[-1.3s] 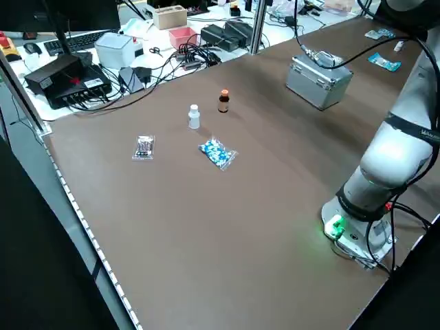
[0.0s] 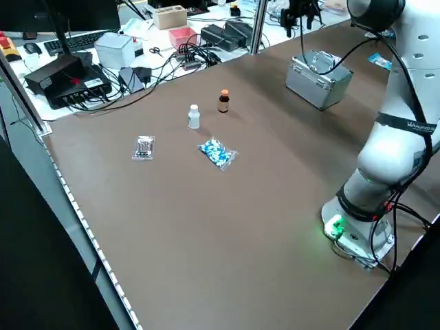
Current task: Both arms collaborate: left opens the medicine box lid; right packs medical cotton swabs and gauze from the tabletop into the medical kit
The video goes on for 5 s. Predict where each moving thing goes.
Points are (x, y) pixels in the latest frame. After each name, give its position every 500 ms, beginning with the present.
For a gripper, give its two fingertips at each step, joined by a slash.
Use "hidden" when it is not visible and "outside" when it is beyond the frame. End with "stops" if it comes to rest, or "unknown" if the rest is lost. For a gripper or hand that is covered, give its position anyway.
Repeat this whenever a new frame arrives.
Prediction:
left gripper: (289, 36)/(309, 28) (299, 46)/(318, 38) (310, 56)/(327, 48) (319, 64)/(334, 57) (322, 65)/(334, 61) (324, 64)/(331, 62) (324, 63)/(328, 61) (322, 59)/(325, 57) (318, 56)/(322, 54) (313, 56)/(316, 55) (307, 57)/(311, 55)
right gripper: outside outside outside (333, 51)/(344, 55) (331, 59)/(343, 64) (331, 60)/(343, 66) stops

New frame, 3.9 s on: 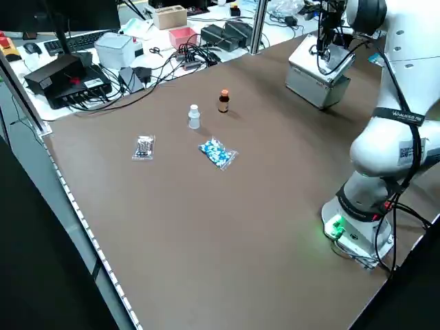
left gripper: (320, 56)/(323, 54) (314, 56)/(318, 55) (309, 57)/(312, 55) (302, 55)/(306, 53) (288, 44)/(297, 41) (274, 33)/(288, 30) (265, 24)/(282, 21) outside outside outside outside
right gripper: (329, 61)/(341, 67) (329, 61)/(341, 67) (328, 61)/(340, 67) (328, 61)/(340, 67) (328, 61)/(340, 66) (327, 59)/(339, 64) (328, 52)/(340, 58) (332, 37)/(343, 41) (335, 23)/(346, 25) outside outside

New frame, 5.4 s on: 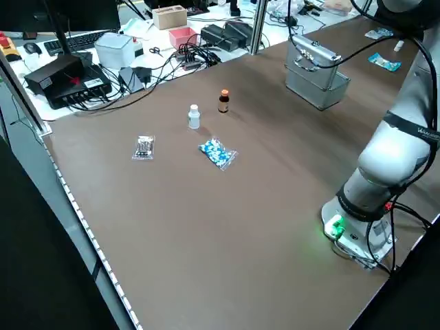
right gripper: outside outside outside outside outside outside outside outside (382, 34)/(394, 38) (380, 45)/(391, 49) (378, 56)/(388, 60)

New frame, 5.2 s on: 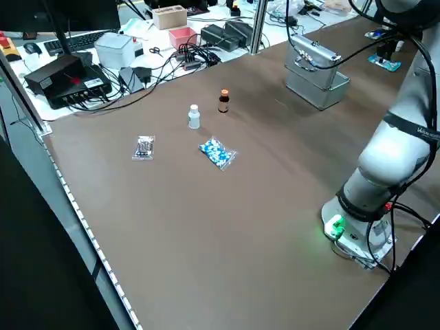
blue cotton swab packet: (384, 63) (384, 63) (378, 55) (369, 44) (361, 33) (348, 30) (334, 31) hidden hidden hidden hidden
right gripper: (377, 60)/(387, 64) (381, 62)/(385, 63) (376, 55)/(379, 56) (367, 44)/(370, 45) (358, 33)/(361, 34) (346, 30)/(348, 31) (332, 31)/(334, 32) (323, 42)/(326, 44) (320, 53)/(324, 55) (316, 51)/(326, 54) (317, 52)/(328, 56)

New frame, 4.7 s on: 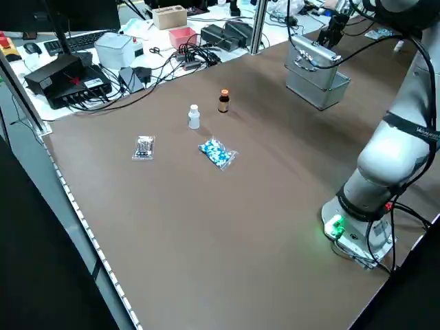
right gripper: (314, 49)/(327, 54) (320, 55)/(329, 58) (327, 60)/(332, 62) (330, 63)/(334, 64) (328, 62)/(332, 64) (327, 62)/(331, 63) (323, 54)/(331, 57) (321, 45)/(333, 49) (321, 40)/(333, 43) (320, 35)/(333, 38) outside

